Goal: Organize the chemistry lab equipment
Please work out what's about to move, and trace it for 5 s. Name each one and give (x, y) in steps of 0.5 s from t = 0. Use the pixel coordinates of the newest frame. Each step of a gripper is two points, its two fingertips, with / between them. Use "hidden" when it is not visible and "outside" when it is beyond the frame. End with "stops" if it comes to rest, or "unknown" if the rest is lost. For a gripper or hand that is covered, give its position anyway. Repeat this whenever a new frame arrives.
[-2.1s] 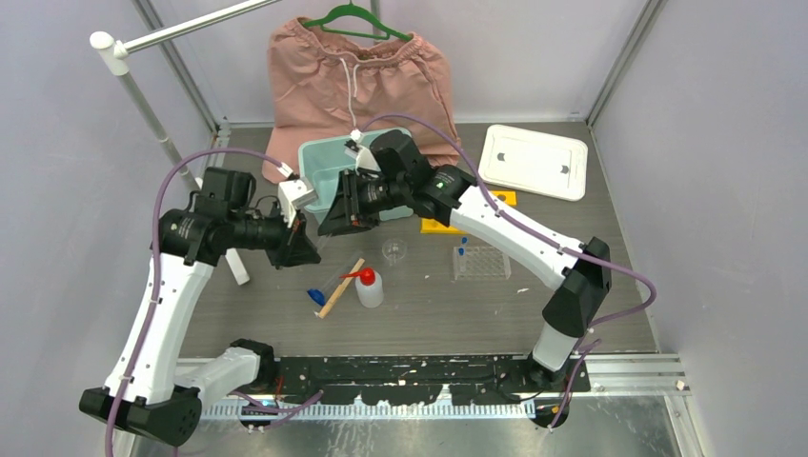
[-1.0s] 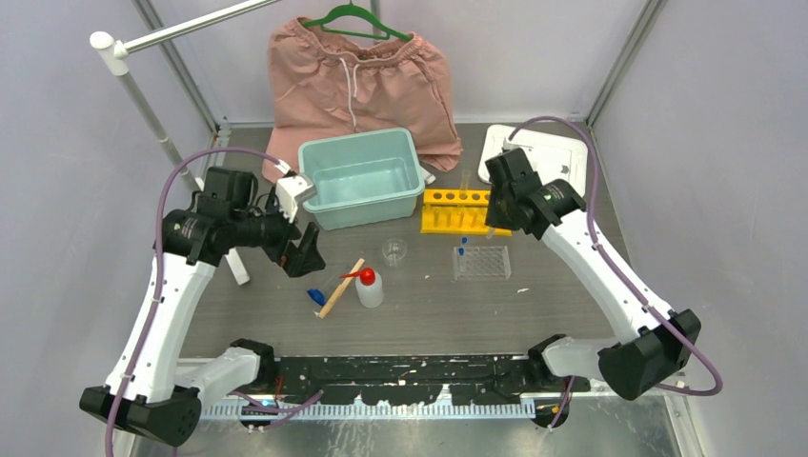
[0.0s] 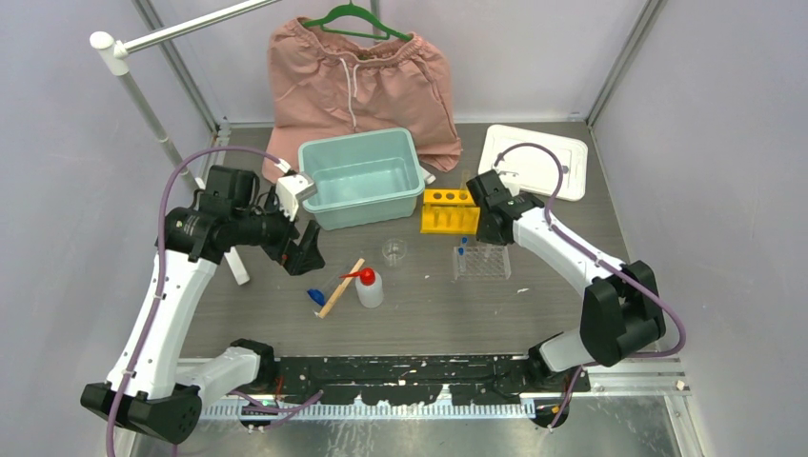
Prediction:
wash bottle with red cap: (369, 288) (369, 288) (369, 288) (369, 288) (369, 288) (369, 288) (368, 288) (366, 290) (367, 267) (366, 173) (361, 182)
robot's left gripper: (300, 237)/(325, 262) (299, 236)/(324, 262) (299, 236)/(324, 262) (297, 238)/(323, 262) (291, 248)/(318, 268) (283, 246)/(312, 262) (279, 241)/(309, 258) stops
robot's right gripper: (488, 239)/(494, 240) (486, 242)/(491, 243) (479, 242)/(494, 245) (450, 210)/(468, 213) (377, 259)/(402, 254) (354, 289)/(381, 269) (354, 288)/(373, 269) (356, 283)/(366, 272) (359, 255)/(371, 248) (372, 138)/(385, 141) (366, 164)/(379, 168)

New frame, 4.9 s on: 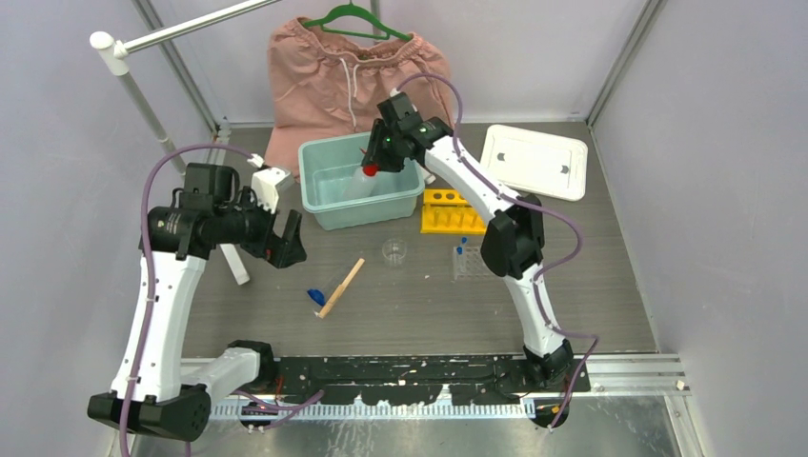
graduated cylinder with blue base: (332, 280) (332, 280) (332, 280) (332, 280) (332, 280) (332, 280) (332, 280) (332, 280) (332, 280) (329, 278) (320, 255)
robot's left gripper: (276, 237)/(306, 254) (276, 237)/(306, 255) (276, 237)/(306, 255) (276, 236)/(307, 255) (278, 242)/(308, 261) (281, 252)/(309, 271) (287, 261)/(309, 278) (310, 268)/(324, 284) (325, 269)/(334, 284) (325, 275)/(331, 286) (322, 278)/(325, 284)
robot's right gripper: (364, 163)/(377, 167) (369, 164)/(382, 168) (365, 166)/(381, 174) (362, 162)/(393, 172) (347, 186)/(385, 181) (404, 244)/(425, 240) (387, 245)/(406, 241) (406, 247)/(420, 245) (409, 236)/(418, 236) (411, 235)/(416, 235) (415, 234)/(420, 234)

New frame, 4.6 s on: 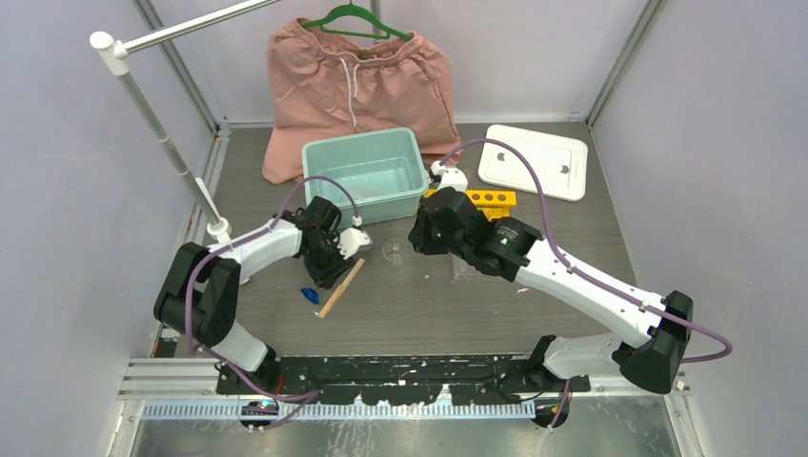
graduated cylinder with blue base: (328, 278) (319, 252) (318, 218) (340, 175) (353, 179) (353, 191) (352, 198) (351, 205) stops
small glass beaker: (394, 251) (394, 251) (394, 251) (394, 251) (394, 251) (394, 251) (394, 251) (394, 251) (394, 251) (392, 251) (388, 232)
robot's left gripper: (325, 276)/(330, 286) (321, 278)/(324, 284) (313, 206)/(317, 214) (349, 174)/(351, 181) (355, 186)/(357, 192) (351, 192)/(353, 201) (346, 183)/(354, 212) (337, 125)/(354, 162) (307, 192)/(331, 224) (309, 238)/(328, 269) (314, 231)/(333, 263)
robot's right gripper: (411, 236)/(416, 235) (417, 234)/(422, 234) (434, 228)/(439, 228) (436, 227)/(441, 227) (436, 226)/(442, 226) (426, 218)/(432, 218) (424, 219)/(431, 219) (405, 232)/(420, 231) (395, 247)/(409, 245) (400, 252)/(403, 251) (397, 220)/(398, 220)

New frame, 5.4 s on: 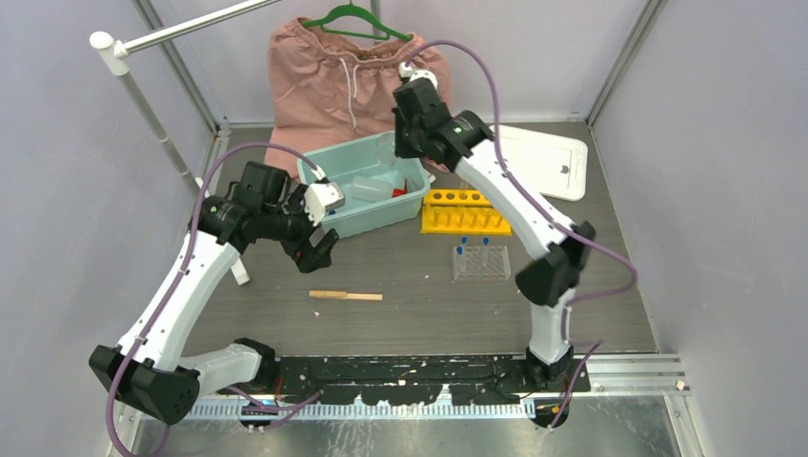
wooden test tube clamp: (345, 295) (345, 295) (345, 295) (345, 295) (345, 295) (345, 295) (345, 295) (345, 295) (345, 295) (345, 295) (352, 223)
small glass beaker: (389, 149) (390, 182) (389, 183) (389, 181) (380, 189) (382, 195) (390, 197) stops
robot's left gripper: (313, 231)/(331, 262) (311, 238)/(328, 269) (306, 263)/(315, 296) (304, 267)/(310, 301) (305, 264)/(311, 298) (305, 264)/(312, 298) (309, 266)/(315, 300) (319, 274)/(322, 307) (330, 279)/(330, 306) (332, 295)/(332, 297) (338, 233)/(338, 236)
robot's right gripper: (399, 148)/(400, 148) (400, 182)/(401, 181) (396, 183)/(397, 182) (395, 180)/(396, 180) (388, 187)/(390, 186) (394, 193)/(395, 193) (395, 200)/(401, 198) (385, 187)/(401, 182) (404, 152)/(425, 148) (437, 175)/(452, 173) (468, 163)/(483, 164)

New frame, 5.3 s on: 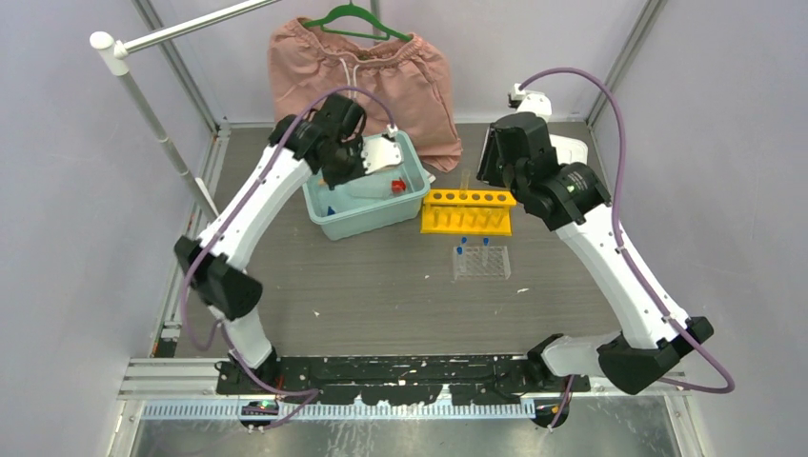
wooden test tube clamp: (357, 175) (362, 183) (362, 198) hidden hidden hidden hidden hidden hidden hidden hidden
white bin lid: (533, 162) (533, 162) (533, 162) (533, 162) (533, 162) (533, 162) (533, 161) (531, 159) (521, 157) (532, 134) (542, 108)
robot's left gripper: (344, 177)/(344, 180) (350, 189)/(351, 191) (347, 196)/(349, 204) (344, 161)/(356, 194) (310, 149)/(332, 186) (298, 213)/(315, 249) (293, 226)/(309, 263) (288, 231)/(302, 270) (286, 229)/(298, 268) (282, 225)/(293, 265) (285, 206)/(296, 248)
robot's right gripper: (485, 161)/(500, 164) (524, 157)/(543, 165) (531, 161)/(548, 170) (545, 171)/(569, 191) (539, 185)/(553, 203) (535, 184)/(545, 201) (537, 187)/(541, 197) (538, 190)/(540, 196) (538, 190)/(538, 192) (550, 163)/(550, 165) (560, 154)/(560, 156)

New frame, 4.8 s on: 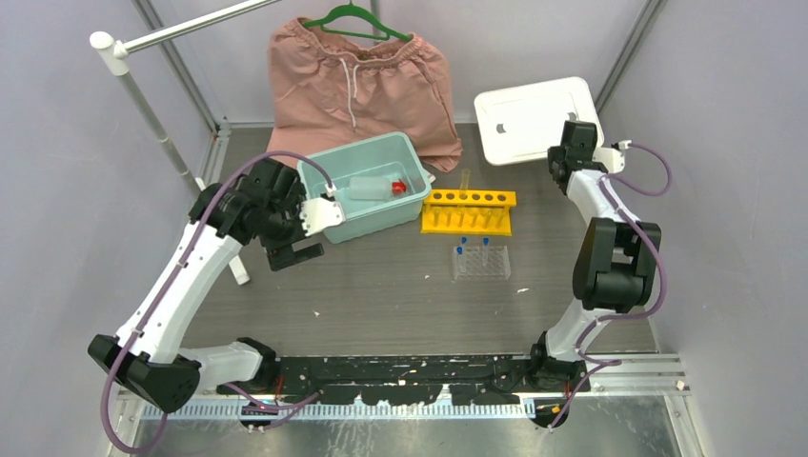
white bin lid: (538, 121) (548, 92) (491, 90) (429, 126) (403, 138) (380, 132) (375, 175) (356, 163) (355, 132) (355, 130) (370, 131)
robot's left gripper: (281, 218)/(293, 259) (298, 177)/(319, 217) (342, 118)/(370, 139) (347, 139)/(366, 148) (355, 160)/(361, 163) (338, 156)/(342, 159) (319, 172)/(322, 179) (322, 160)/(323, 165) (318, 135)/(319, 138) (318, 135)/(318, 139) (315, 151)/(316, 185)
robot's right gripper: (555, 156)/(555, 158) (567, 139)/(567, 141) (533, 132)/(533, 134) (479, 148)/(480, 149) (457, 155)/(458, 156) (444, 144)/(464, 158) (446, 128)/(464, 152) (444, 135)/(457, 164) (430, 144)/(442, 172) (405, 132)/(407, 141) (412, 122)/(413, 127)

